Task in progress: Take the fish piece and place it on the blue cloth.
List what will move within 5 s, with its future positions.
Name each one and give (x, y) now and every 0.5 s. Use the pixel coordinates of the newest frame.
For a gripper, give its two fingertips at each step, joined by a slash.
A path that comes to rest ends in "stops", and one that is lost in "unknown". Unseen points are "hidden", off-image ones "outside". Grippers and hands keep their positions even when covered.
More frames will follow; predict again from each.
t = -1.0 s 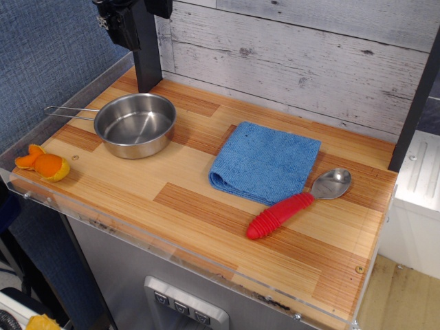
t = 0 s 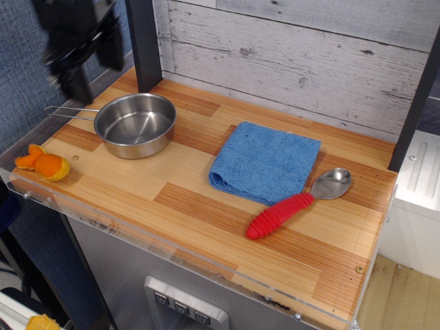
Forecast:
orange plush fish: (45, 164) (45, 164) (45, 164) (45, 164) (45, 164) (48, 168) (42, 131) (79, 78) (160, 60) (233, 78) (272, 111)
black robot gripper: (82, 102)/(113, 68) (49, 139)/(84, 107) (32, 162)/(67, 131) (37, 176)/(70, 147) (43, 186)/(67, 165) (47, 188)/(66, 168) (40, 148)/(58, 127) (77, 95)/(95, 76) (162, 80)/(178, 61) (234, 98)/(249, 78) (272, 129)/(287, 109)

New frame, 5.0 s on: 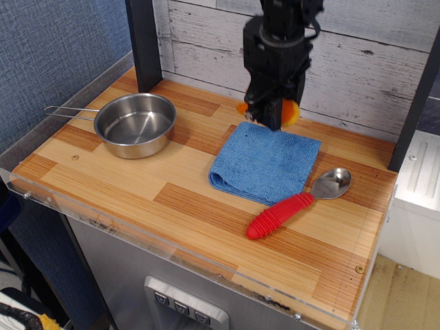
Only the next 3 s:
orange plush fish: (272, 111) (265, 135) (258, 142) (255, 146) stops
black robot gripper: (272, 129)/(287, 109) (265, 153)/(281, 132) (258, 161)/(274, 140) (240, 160)/(267, 134) (232, 142)/(259, 114) (200, 88)/(228, 55) (181, 72)/(208, 35)

